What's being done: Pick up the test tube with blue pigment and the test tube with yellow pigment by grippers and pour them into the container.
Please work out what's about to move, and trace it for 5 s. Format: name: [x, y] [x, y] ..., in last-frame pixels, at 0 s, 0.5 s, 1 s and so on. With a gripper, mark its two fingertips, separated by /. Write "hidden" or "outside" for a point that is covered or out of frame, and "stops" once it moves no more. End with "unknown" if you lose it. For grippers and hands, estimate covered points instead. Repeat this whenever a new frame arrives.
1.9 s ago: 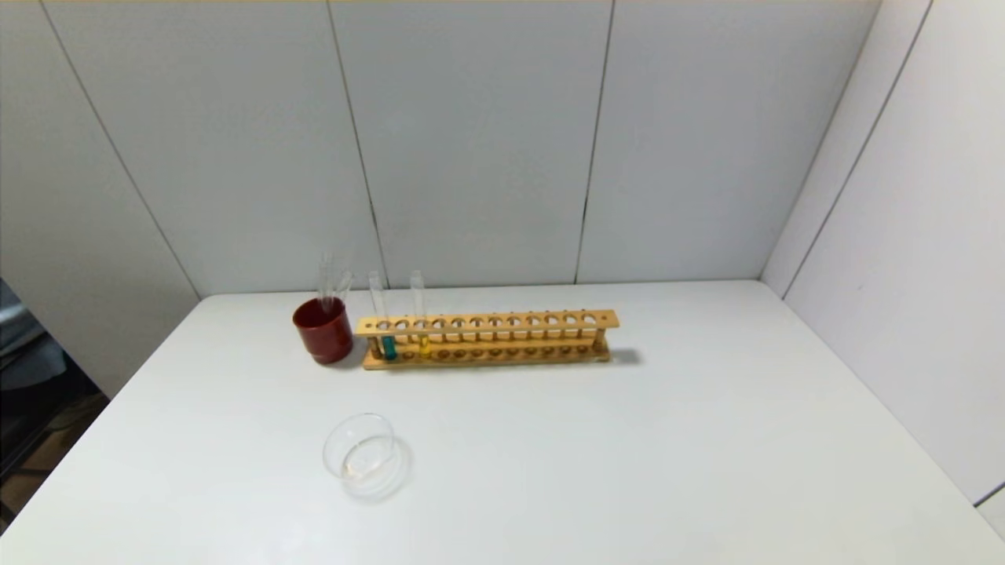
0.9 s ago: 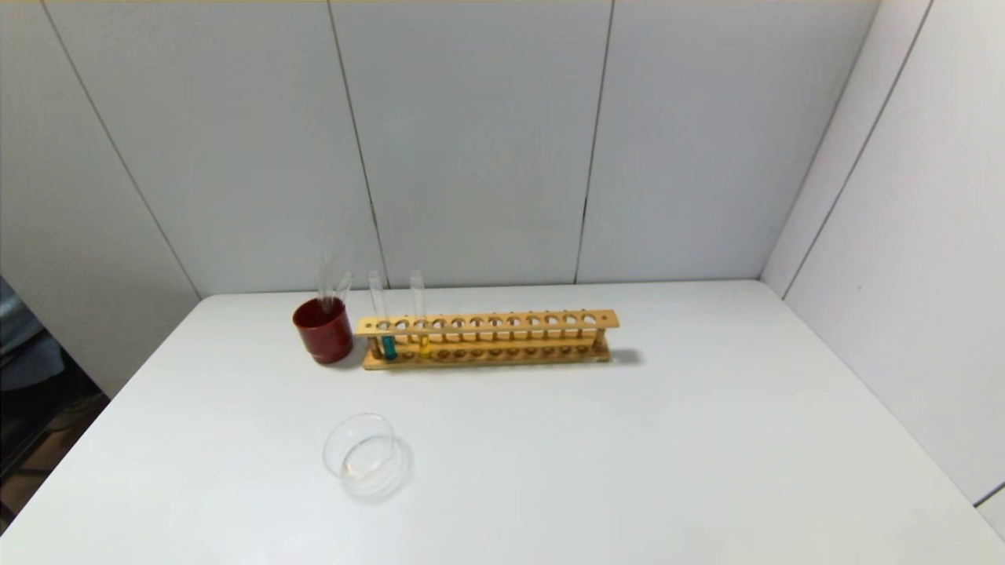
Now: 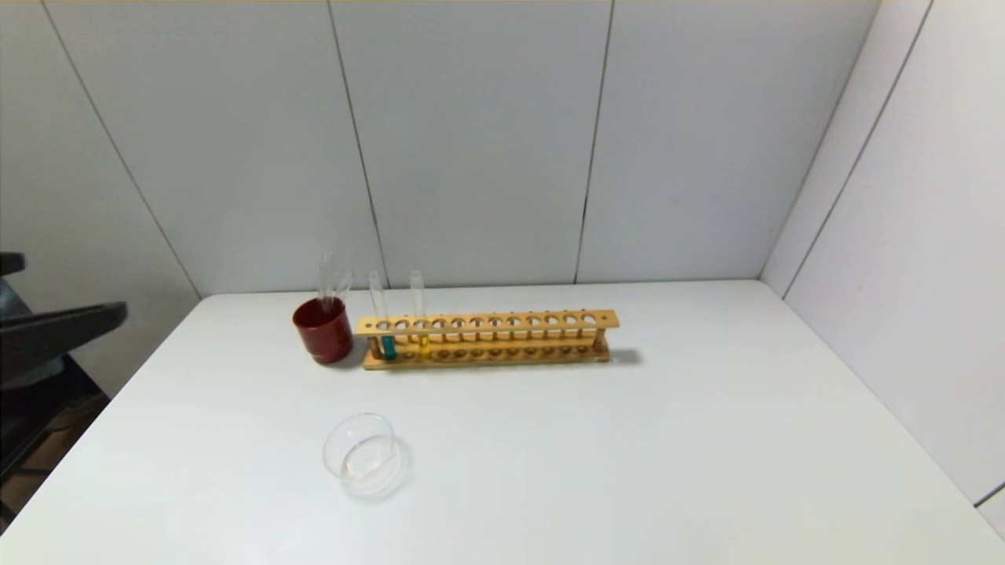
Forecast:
test tube with blue pigment: [382, 315] [382, 315] [382, 315] [382, 315] [382, 315] [382, 315] [381, 316] [374, 303] [356, 261] [316, 249] [273, 308]
robot's left gripper: [24, 258]/[122, 295] [247, 246]/[317, 260] [314, 281]/[375, 286] [337, 293]/[394, 294] [347, 290]/[402, 289] [354, 292]/[406, 291] [377, 298]/[395, 298] [381, 297]/[390, 297] [362, 240]/[372, 240] [320, 221]/[331, 224] [281, 283]/[292, 291]

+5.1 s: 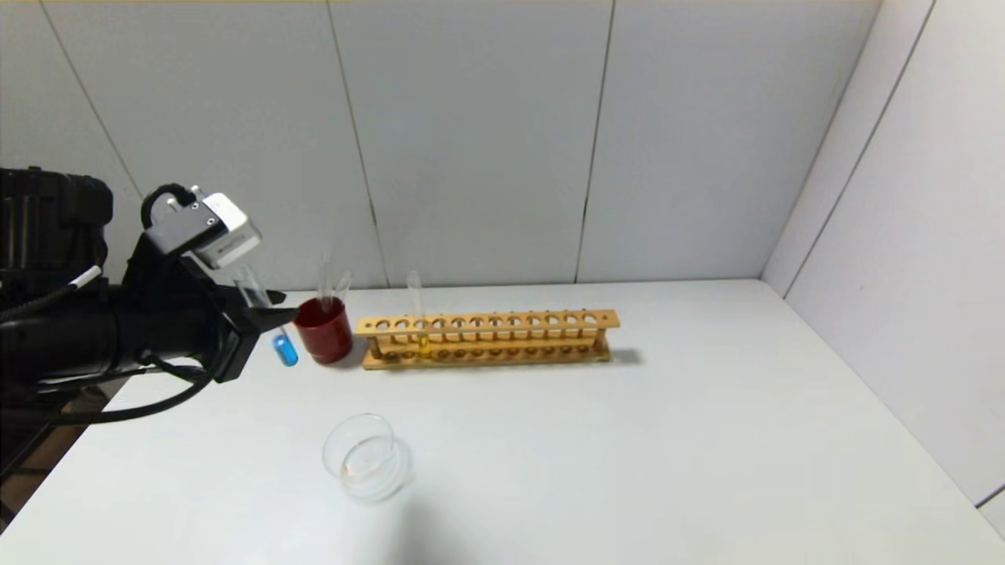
test tube with blue pigment: [267, 315] [278, 341] [283, 352] [290, 363] [298, 373] [310, 372] [322, 371] [329, 370] [320, 369] stops
robot's left gripper: [281, 292]/[291, 302] [298, 334]/[303, 347] [300, 348]/[300, 362] [311, 360]/[308, 373] [315, 366]/[311, 378] [334, 341]/[330, 352] [353, 363]/[348, 375] [349, 368]/[343, 379] [336, 367]/[330, 377] stops

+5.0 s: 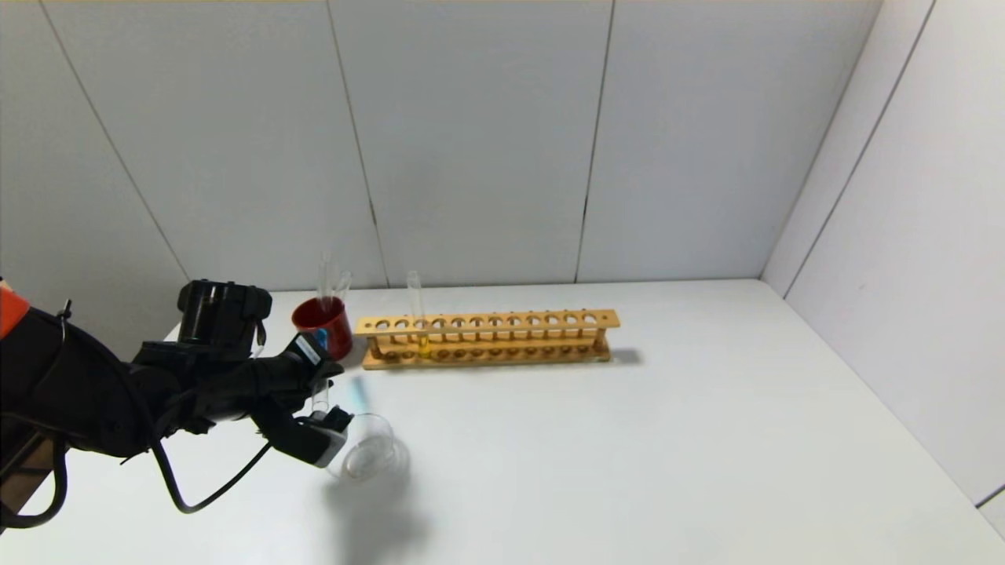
test tube with blue pigment: [320, 372] [331, 379] [333, 381] [335, 381] [336, 377] [336, 371] [336, 365] [336, 359] [338, 354] [343, 347] [345, 342]
robot's left gripper: [337, 368]/[330, 377] [347, 375]/[339, 384] [348, 378]/[340, 386] [349, 379]/[340, 387] [350, 376]/[341, 383] [347, 365]/[338, 372] [345, 357]/[335, 363] [349, 356]/[339, 361] [352, 352]/[342, 358] [358, 349]/[347, 353] [359, 346]/[348, 350]

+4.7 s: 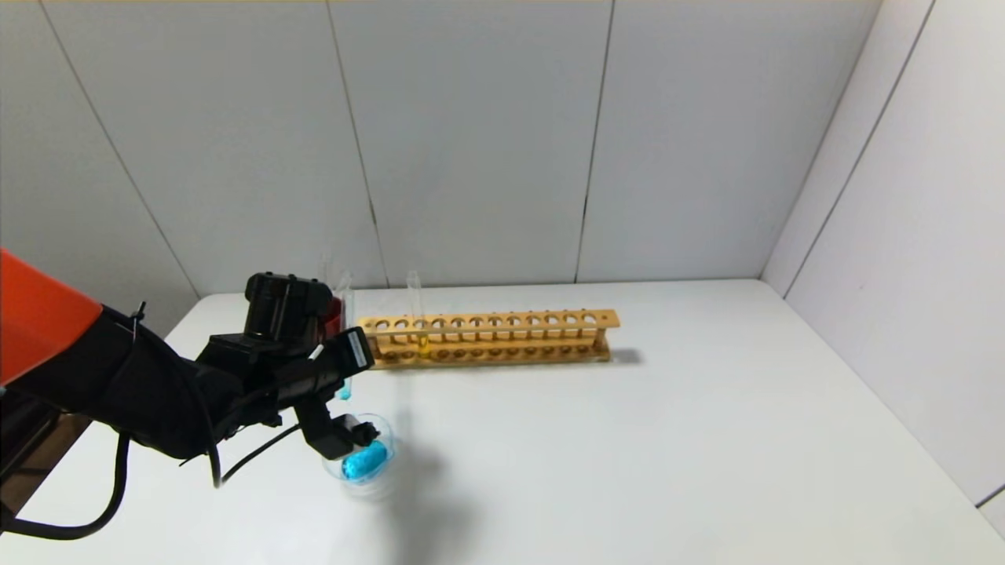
test tube with blue pigment: [346, 344] [344, 341] [342, 339] [343, 334] [341, 326] [331, 323] hidden hidden [222, 206] [213, 227] [210, 237]
robot's left gripper: [358, 347]/[348, 351] [358, 345]/[347, 349] [356, 342]/[345, 346] [356, 335]/[344, 339] [355, 324]/[343, 327] [338, 324]/[327, 329] [310, 352]/[305, 364] [294, 301]/[294, 316] [212, 195]/[220, 211] [233, 202]/[247, 212] [208, 206]/[224, 213]

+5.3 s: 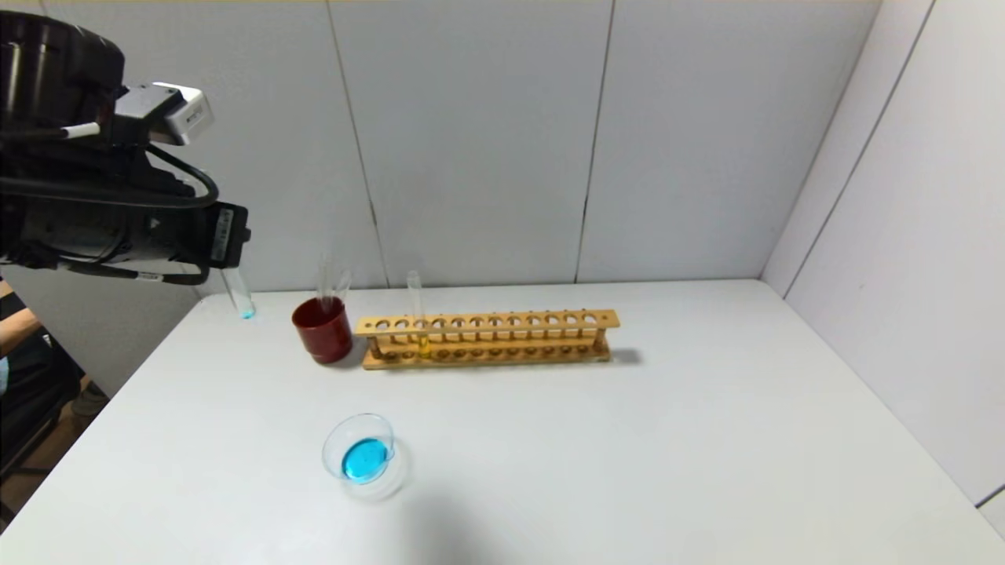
test tube with blue pigment: [226, 256] [259, 237] [272, 247] [269, 263] [285, 278] [294, 291] [299, 299] [300, 303] [304, 311] [306, 319] [306, 319]
robot's left gripper: [223, 221]/[239, 224] [249, 206]/[263, 205] [269, 223]/[282, 222] [264, 236]/[276, 235] [278, 252]/[289, 250] [287, 258]/[298, 256] [290, 266]/[301, 263] [284, 268]/[312, 262] [267, 254]/[330, 242] [260, 238]/[326, 226] [267, 245]/[344, 238]

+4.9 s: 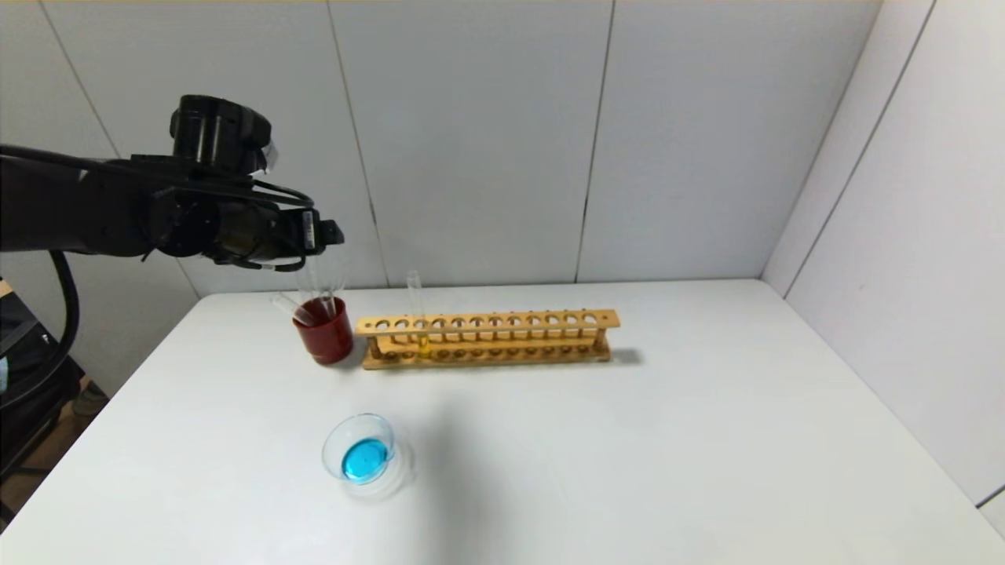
robot's left gripper: [261, 236]/[334, 226] [291, 273]/[371, 269] [295, 272]/[380, 266] [301, 272]/[388, 269] [310, 279]/[395, 278] [328, 276]/[407, 276] [355, 284]/[425, 284] [370, 287]/[436, 287] [384, 294]/[445, 295] [412, 300]/[433, 300] [419, 303]/[428, 304]

